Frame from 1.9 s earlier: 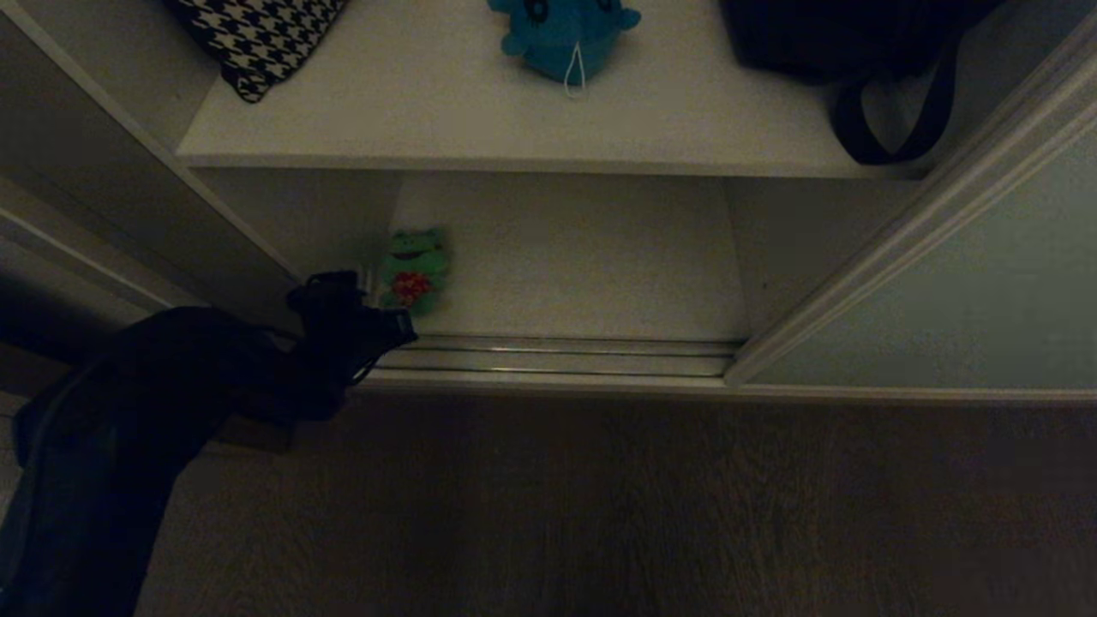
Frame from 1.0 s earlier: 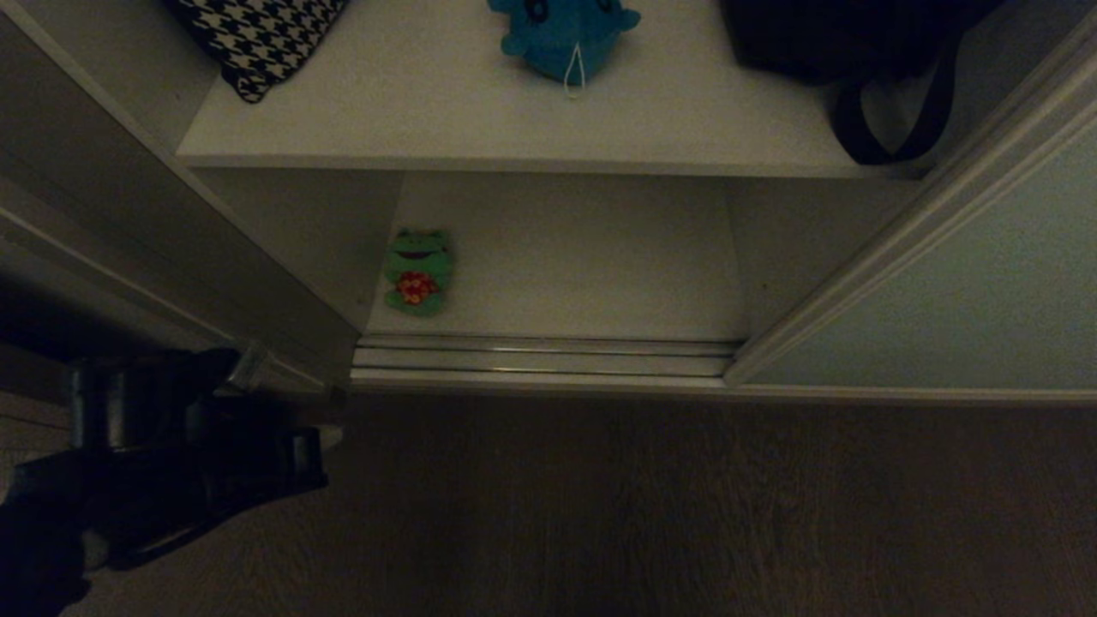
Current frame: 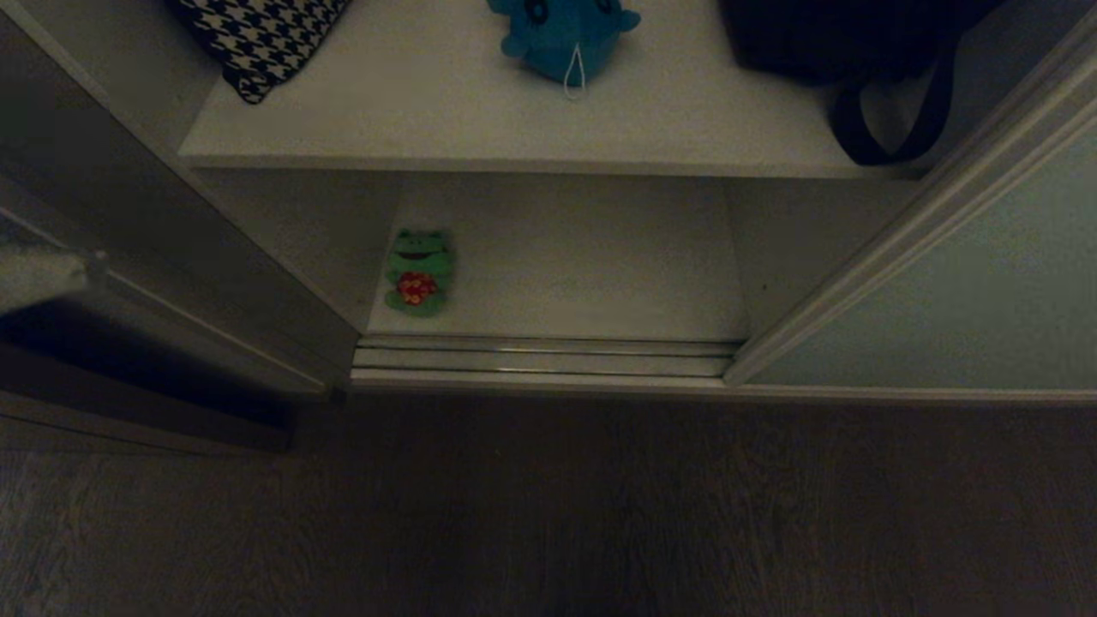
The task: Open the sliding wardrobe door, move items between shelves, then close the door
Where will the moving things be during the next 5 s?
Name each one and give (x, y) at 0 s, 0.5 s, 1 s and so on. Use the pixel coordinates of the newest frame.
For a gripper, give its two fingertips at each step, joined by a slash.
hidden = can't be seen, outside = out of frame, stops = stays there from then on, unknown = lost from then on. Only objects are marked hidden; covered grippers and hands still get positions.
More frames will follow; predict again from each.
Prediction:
frosted glass sliding wardrobe door: (970, 271) (970, 271) (970, 271) (970, 271) (970, 271) (970, 271) (970, 271) (972, 295) (975, 322) stops
robot's left gripper: (57, 249)/(58, 248) (227, 96)/(228, 95) (352, 40)/(392, 1) (424, 49)/outside (459, 67)/(521, 1) (487, 81)/(549, 23) (489, 67)/(558, 13) (485, 60)/(559, 15) (485, 54)/(559, 5) (493, 53)/(567, 1) (522, 52)/(551, 32)

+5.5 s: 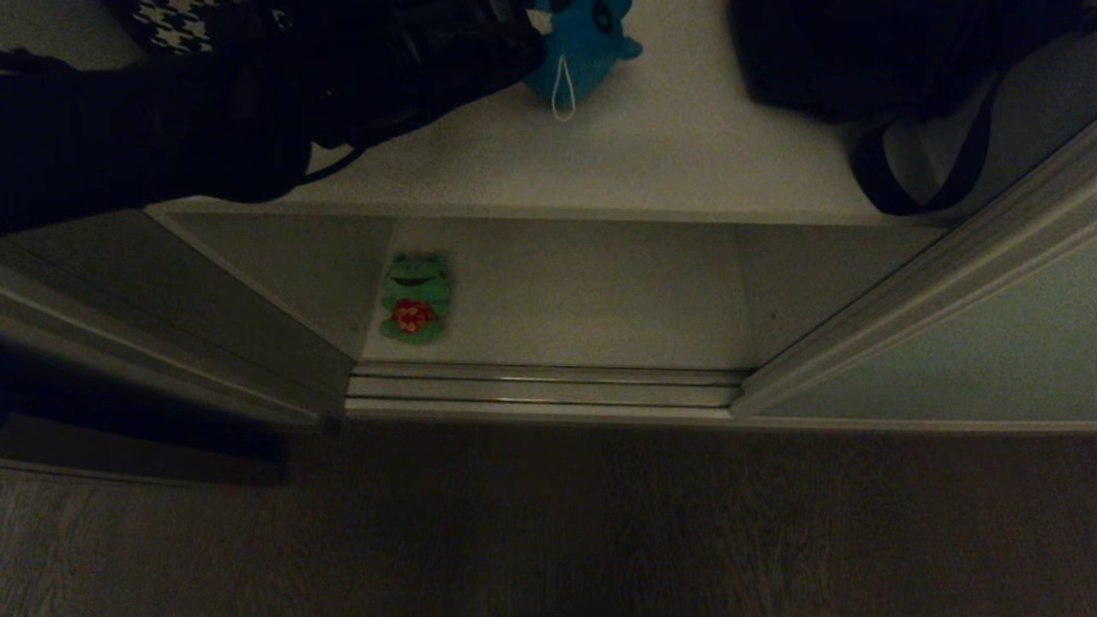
blue plush toy: (559, 34) (472, 54) (366, 68) (334, 125) (362, 187) (428, 323) (478, 385) (503, 336) (522, 294) (526, 274) (518, 276)
frosted glass sliding wardrobe door: (975, 326) (975, 326) (974, 317) (970, 279) (967, 243) (967, 243) (967, 243) (967, 243) (967, 243) (967, 245) (969, 263)
robot's left gripper: (520, 16)/(524, 13) (421, 28)/(427, 25) (288, 39)/(294, 37) (263, 81)/(270, 78) (306, 190)/(312, 188) (397, 369)/(403, 369) (471, 404)/(475, 404) (501, 340)/(504, 340) (511, 295)/(514, 294) (512, 285)/(515, 285) (514, 295)/(517, 295)

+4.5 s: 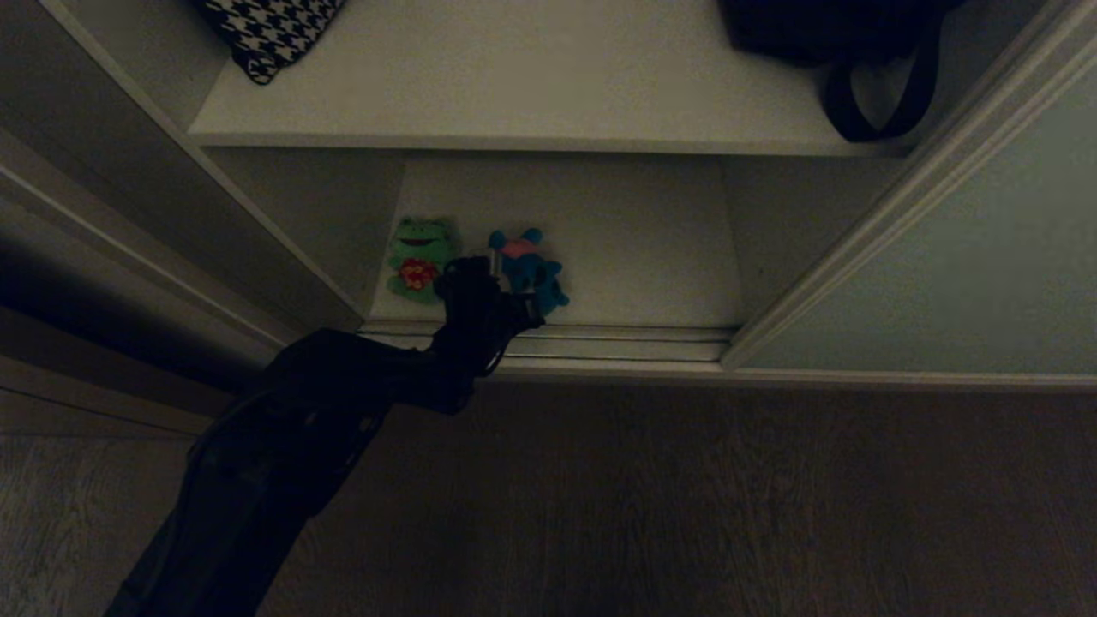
blue plush toy: (526, 274) (519, 276) (511, 278) (506, 279) (507, 282) (507, 305) (506, 305) (509, 303) (509, 303) (508, 301) (514, 290)
frosted glass sliding wardrobe door: (967, 243) (969, 262) (970, 280) (972, 295) stops
robot's left gripper: (512, 284)/(515, 284) (514, 294)/(517, 294) (504, 294)/(507, 294) (491, 292)/(494, 292) (492, 290)/(499, 290) (478, 276)/(515, 275) (470, 275)/(519, 273) (477, 294)/(504, 290) (489, 339)/(489, 339) (491, 349)/(491, 349) (494, 330)/(495, 330)

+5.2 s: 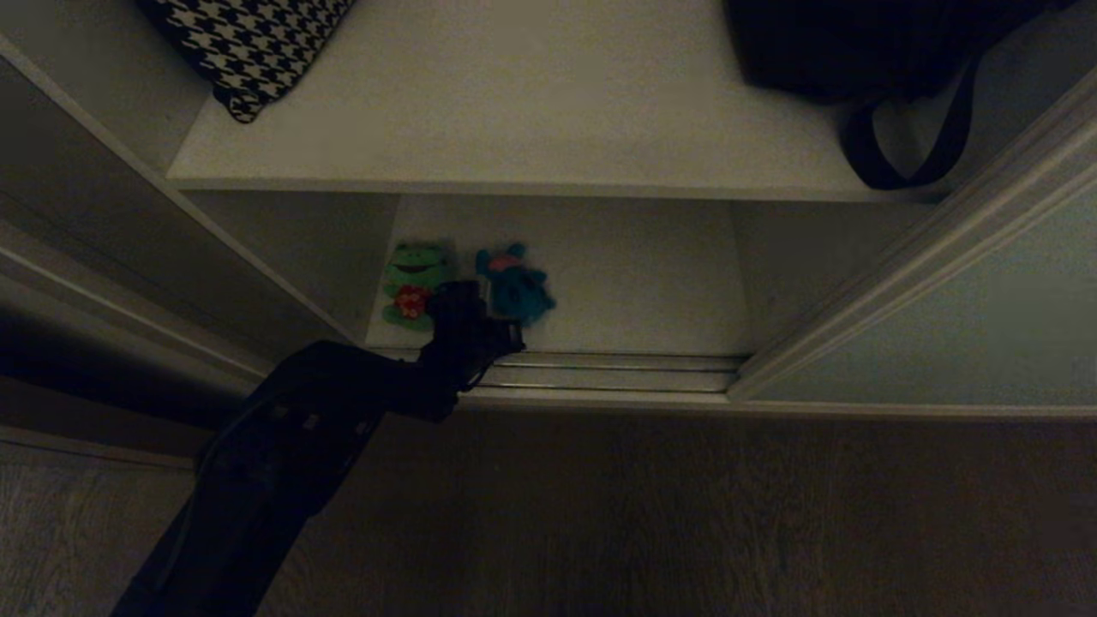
blue plush toy: (516, 286) (504, 282) (495, 282) (499, 284) (502, 284) (502, 284) (502, 284) (502, 284) (502, 284) (504, 296) (507, 315)
robot's left gripper: (497, 312)/(498, 312) (488, 293)/(488, 293) (478, 292)/(479, 292) (454, 335)/(454, 335) (333, 362)/(334, 362) (44, 436)/(46, 436) outside outside outside stops

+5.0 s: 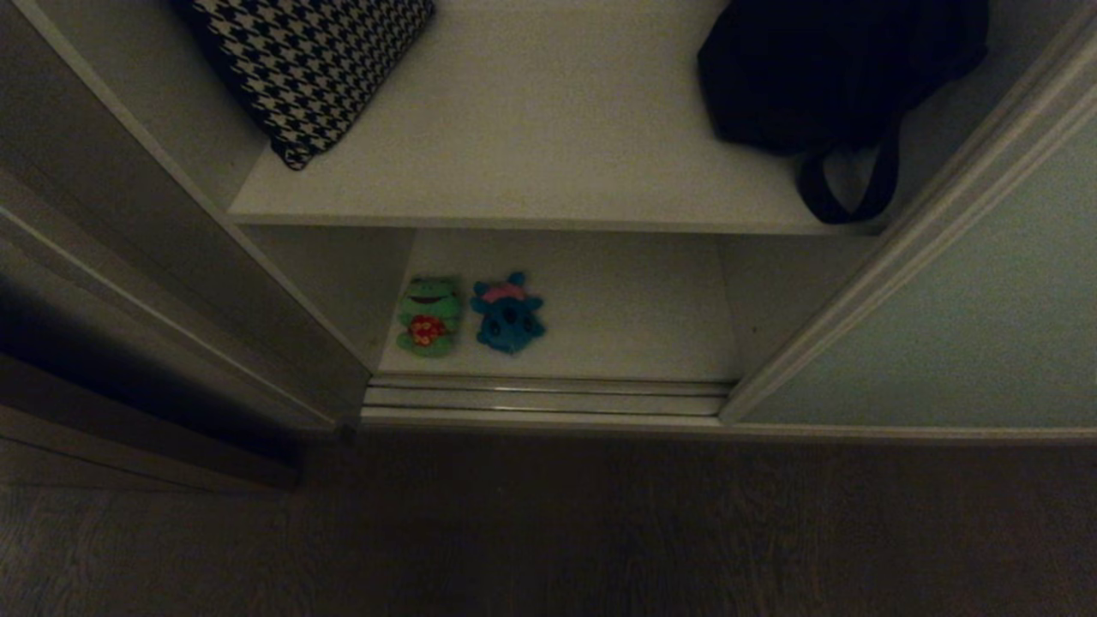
blue plush toy: (507, 315) (511, 343) stops

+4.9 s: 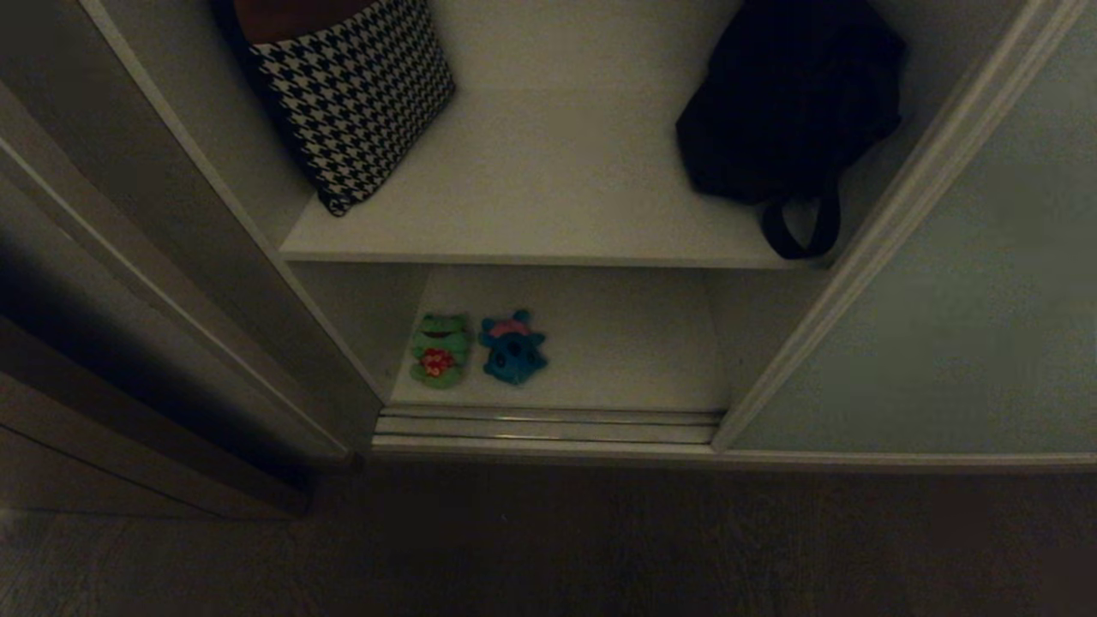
frosted glass sliding wardrobe door: (962, 279) (962, 279) (962, 279) (962, 279) (962, 279) (956, 274) (934, 259) (894, 238) (849, 224) (817, 216) (800, 212)
robot's right gripper: outside outside (1056, 95)/(1057, 98) (1024, 103)/(1025, 104) (1001, 100)/(1001, 101) (976, 99)/(976, 100) (887, 93)/(888, 95) (809, 61)/(810, 63) (1058, 42)/(1057, 45) outside outside

